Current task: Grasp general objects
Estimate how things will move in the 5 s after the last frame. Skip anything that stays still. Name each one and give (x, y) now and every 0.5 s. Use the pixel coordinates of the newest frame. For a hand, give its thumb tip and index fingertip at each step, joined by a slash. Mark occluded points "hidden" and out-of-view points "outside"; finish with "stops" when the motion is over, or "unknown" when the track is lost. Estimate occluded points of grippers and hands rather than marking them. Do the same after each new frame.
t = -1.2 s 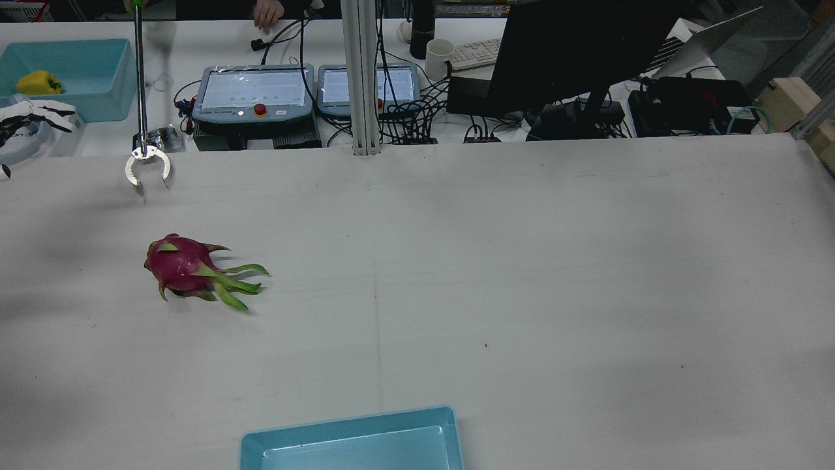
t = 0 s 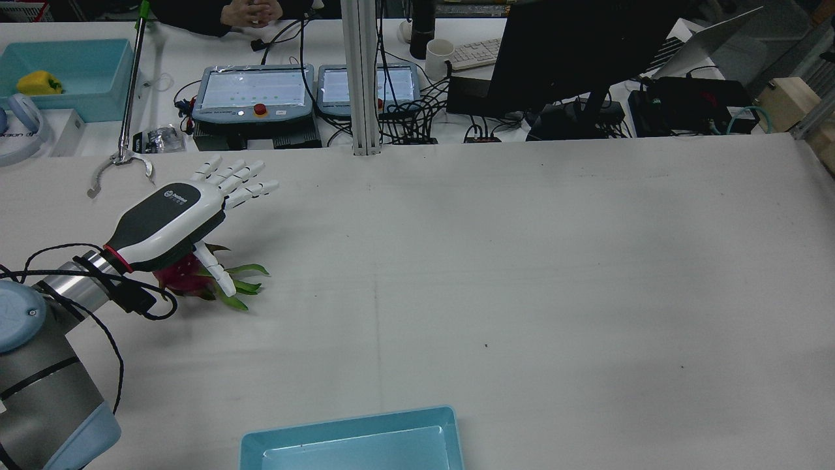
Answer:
white five-fingered robot hand: (232, 292)/(278, 184) (207, 301)/(257, 197) (185, 282)/(229, 179) (176, 295)/(227, 199) (176, 299)/(224, 206) (176, 303)/(220, 213) (177, 305)/(215, 221) (179, 305)/(203, 231) (185, 303)/(203, 229) (192, 299)/(209, 226) (189, 313)/(217, 234)
human hand on the left: (249, 7)/(260, 18) (222, 4)/(230, 16) (231, 4)/(245, 17) stops
human hand on the right: (254, 5)/(245, 16) (225, 3)/(210, 9) (236, 4)/(221, 16) stops

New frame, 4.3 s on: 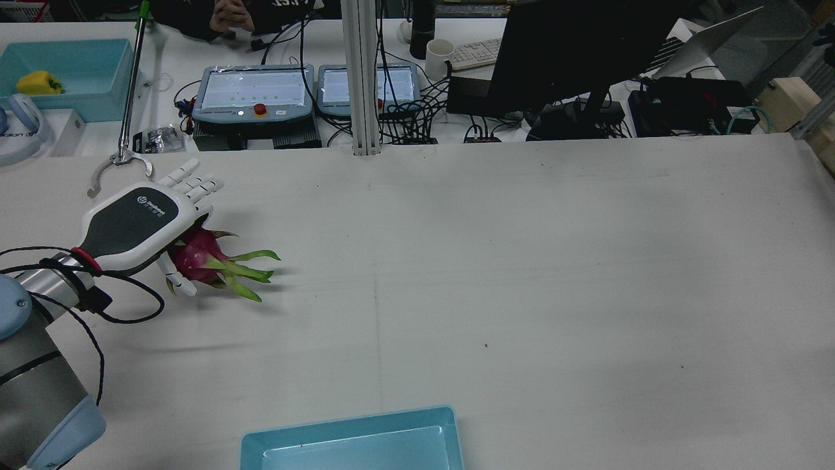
pink dragon fruit: (206, 257) (204, 268) (202, 280) (251, 329) (325, 397) (389, 456) (387, 461) (385, 466) (362, 464) (339, 462) (330, 460)
white five-fingered robot hand: (193, 292)/(206, 222) (190, 306)/(213, 230) (187, 320)/(221, 239) (224, 364)/(276, 291) (279, 421)/(355, 366) (326, 469)/(423, 431) (325, 469)/(423, 438) (323, 469)/(423, 445) (311, 469)/(436, 427) (299, 469)/(450, 409) (238, 379)/(363, 307)
human hand on the right: (236, 4)/(221, 16) (236, 4)/(221, 16) (236, 4)/(221, 16) (236, 4)/(221, 16) (236, 4)/(221, 16) (236, 4)/(221, 16) (236, 4)/(221, 16) (236, 4)/(221, 16) (236, 4)/(221, 16) (236, 4)/(221, 16) (242, 8)/(239, 20)

